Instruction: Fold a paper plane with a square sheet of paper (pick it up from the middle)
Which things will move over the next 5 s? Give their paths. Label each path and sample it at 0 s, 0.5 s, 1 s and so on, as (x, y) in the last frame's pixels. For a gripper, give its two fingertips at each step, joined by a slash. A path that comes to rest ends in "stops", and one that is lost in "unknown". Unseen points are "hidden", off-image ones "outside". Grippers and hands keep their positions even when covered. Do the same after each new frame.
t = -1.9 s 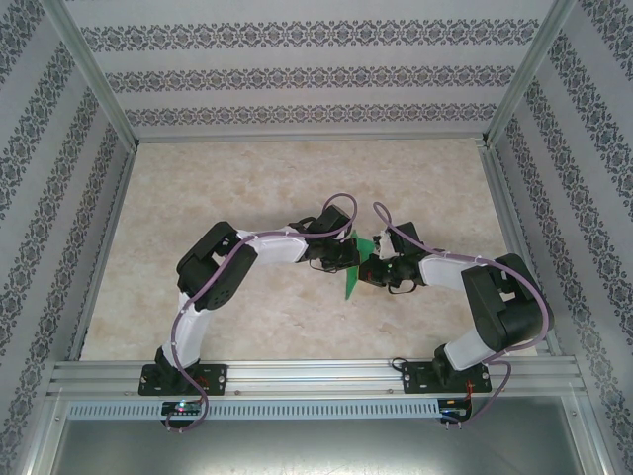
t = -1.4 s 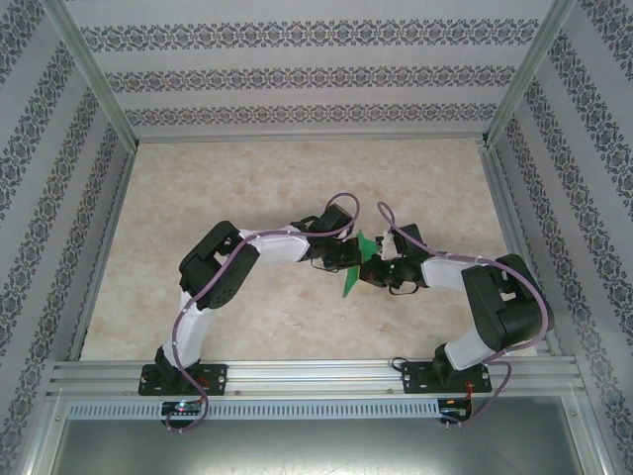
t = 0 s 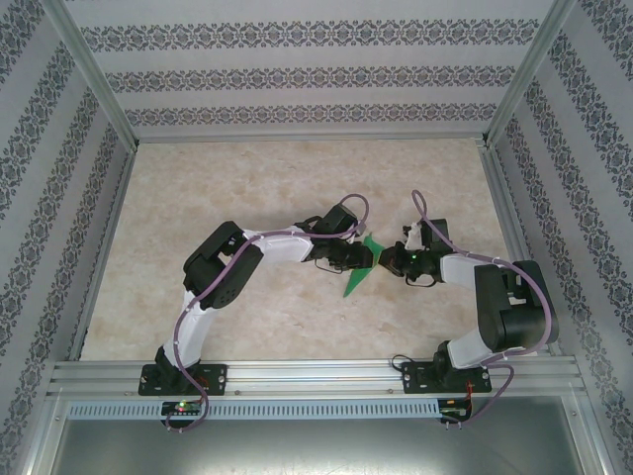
robot's left gripper: (363, 267)/(371, 266) (366, 270)/(369, 270) (367, 272)/(368, 272) (367, 273)/(368, 273) (364, 280)/(365, 280) (358, 282)/(359, 282) (352, 283)/(354, 283) (357, 285)/(358, 285) (358, 288)/(360, 288) stops

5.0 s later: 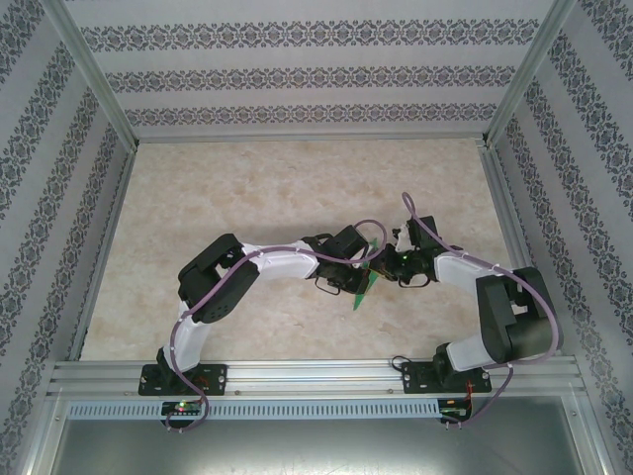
robot's left gripper: (362, 289)/(363, 290) (362, 289)/(363, 290) (355, 286)/(358, 288) (352, 295)/(355, 296) (354, 294)/(357, 295) (357, 295)/(360, 297) (357, 297)/(360, 297) (358, 299)/(360, 300) stops
robot's right gripper: (369, 267)/(371, 268) (365, 278)/(367, 279) (366, 278)/(367, 279) (367, 278)/(368, 280) (367, 279)/(368, 280) (367, 279)/(368, 280) (367, 279)/(368, 280) (368, 278)/(370, 280) (368, 277)/(370, 279) (362, 284)/(363, 286) (364, 289)/(366, 291)

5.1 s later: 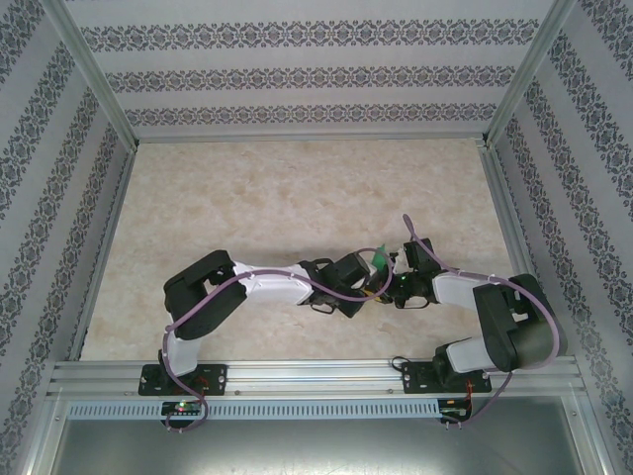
robot's left gripper: (356, 303)/(357, 304) (348, 314)/(349, 315) (362, 308)/(362, 308) (363, 303)/(364, 303) (365, 303)/(366, 304) (366, 304)/(366, 304) (366, 307)/(367, 308) (373, 287)/(373, 288) stops
robot's right gripper: (365, 290)/(366, 291) (364, 289)/(366, 290) (364, 289)/(366, 290) (364, 289)/(366, 290) (367, 288)/(368, 289) (373, 279)/(375, 281) (379, 275)/(381, 276) (380, 276)/(381, 277) (380, 276)/(382, 277) (374, 267)/(375, 269) (374, 270)/(375, 271)

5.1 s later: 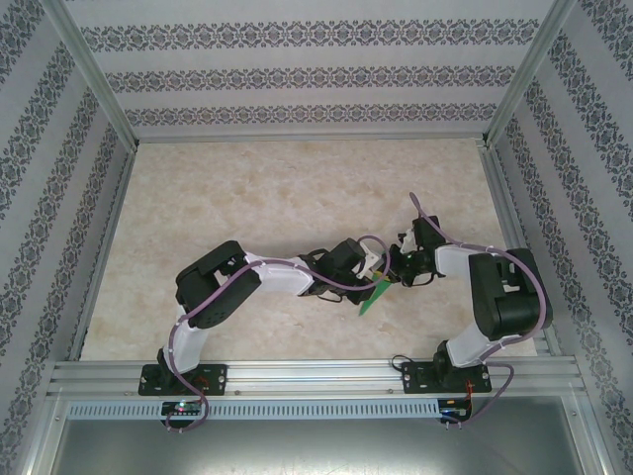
robot's left gripper: (370, 292)/(370, 292) (367, 291)/(368, 292) (365, 292)/(366, 292) (363, 292)/(363, 292) (363, 294)/(363, 294) (363, 294)/(364, 295) (363, 295)/(364, 296) (360, 299)/(361, 299) (361, 298)/(361, 299) (360, 302)/(360, 302) (355, 311)/(356, 311)
robot's right gripper: (374, 270)/(375, 271) (372, 267)/(374, 269) (373, 260)/(375, 262) (375, 254)/(376, 255) (388, 237)/(390, 238) (367, 259)/(368, 260) (372, 255)/(373, 256) (380, 242)/(382, 243) (371, 258)/(372, 259) (364, 273)/(364, 274) (362, 273)/(362, 273)

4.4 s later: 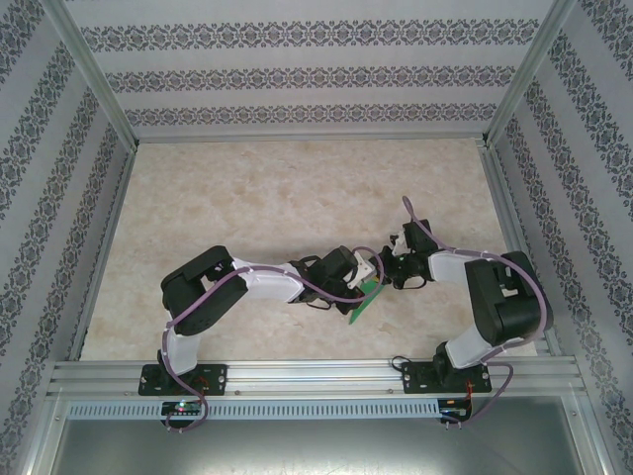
robot's left gripper: (360, 301)/(361, 301) (356, 308)/(356, 308) (353, 319)/(354, 319) (340, 338)/(340, 338) (355, 310)/(362, 317) (354, 303)/(361, 310) (351, 301)/(356, 304) (348, 299)/(354, 304) (351, 297)/(358, 303) (352, 300)/(360, 306) (353, 300)/(355, 302)
robot's right gripper: (364, 272)/(364, 273) (362, 273)/(363, 274) (361, 273)/(362, 273) (357, 267)/(360, 270) (379, 247)/(389, 254) (386, 254)/(397, 261) (385, 256)/(397, 264) stops

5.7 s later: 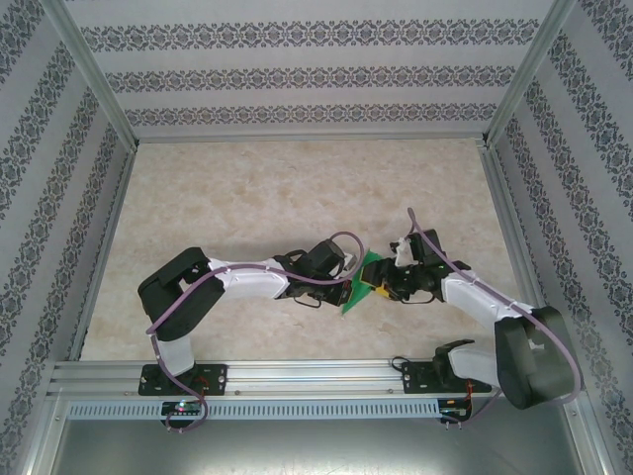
green folded paper: (363, 277) (363, 279) (363, 279) (362, 279) (361, 278) (358, 277) (347, 272) (336, 266) (324, 267) (317, 270) (315, 271)
robot's left gripper: (348, 295)/(348, 295) (348, 296)/(349, 297) (348, 297)/(348, 297) (348, 297)/(348, 298) (348, 297)/(349, 298) (345, 295)/(346, 295) (345, 293)/(346, 293) (333, 290)/(339, 291) (289, 278)/(302, 278) (274, 285)/(289, 285) (275, 288)/(289, 289)
robot's right gripper: (360, 279)/(371, 287) (358, 282)/(370, 290) (360, 281)/(373, 289) (357, 287)/(370, 295) (353, 285)/(362, 291) (354, 291)/(358, 294) (352, 291)/(353, 292) (345, 280)/(345, 280) (327, 283)/(329, 282) (319, 286)/(322, 285) (318, 285)/(323, 283)

